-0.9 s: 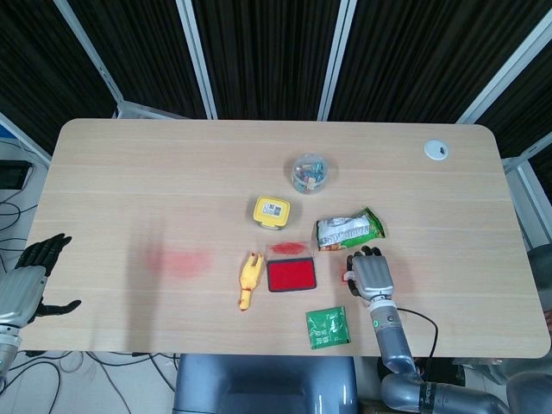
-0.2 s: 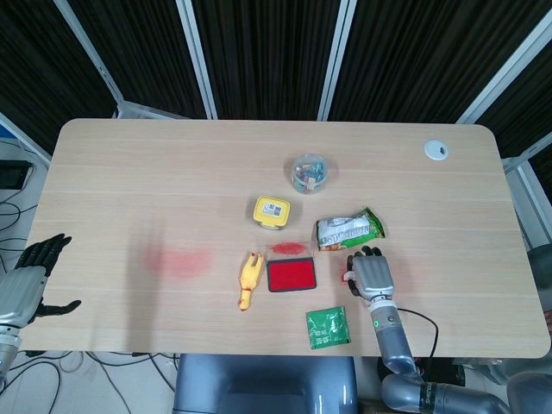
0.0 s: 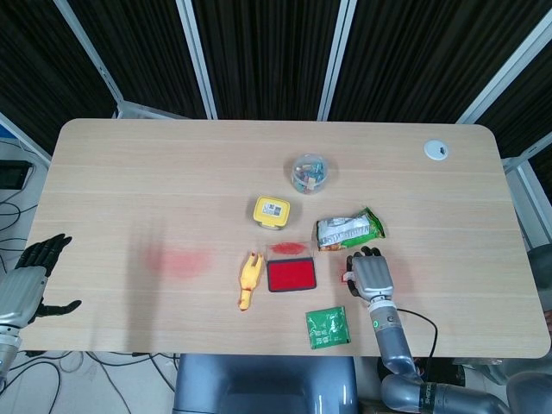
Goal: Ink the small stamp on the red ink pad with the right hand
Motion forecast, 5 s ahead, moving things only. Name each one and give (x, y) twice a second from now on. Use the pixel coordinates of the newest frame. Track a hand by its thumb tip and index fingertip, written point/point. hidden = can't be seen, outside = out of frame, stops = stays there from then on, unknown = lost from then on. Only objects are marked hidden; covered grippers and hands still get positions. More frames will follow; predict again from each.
small white stamp: (350, 276) (350, 276) (349, 275) (345, 274) (325, 274) (305, 276) (294, 277) (291, 276) (291, 275) (291, 275) (299, 272)
right robot hand: (350, 280)/(349, 268) (350, 280)/(348, 269) (348, 279)/(348, 268) (344, 279)/(343, 267) (324, 279)/(322, 267) (305, 281)/(304, 269) (294, 281)/(293, 271) (290, 280)/(289, 270) (291, 280)/(290, 269) (291, 280)/(290, 269) (299, 276)/(298, 265)

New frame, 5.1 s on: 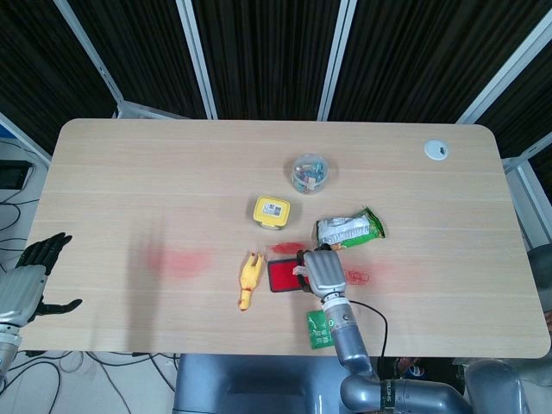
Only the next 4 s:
small white stamp: (301, 271) (338, 264) (350, 269) (349, 271) stops
right robot hand: (300, 275)/(300, 264) (337, 268)/(337, 257) (348, 273)/(349, 262) (348, 275)/(348, 264) (348, 278)/(348, 266) (347, 279)/(347, 267) (347, 279)/(347, 267) (348, 281)/(345, 263) (354, 286)/(353, 247)

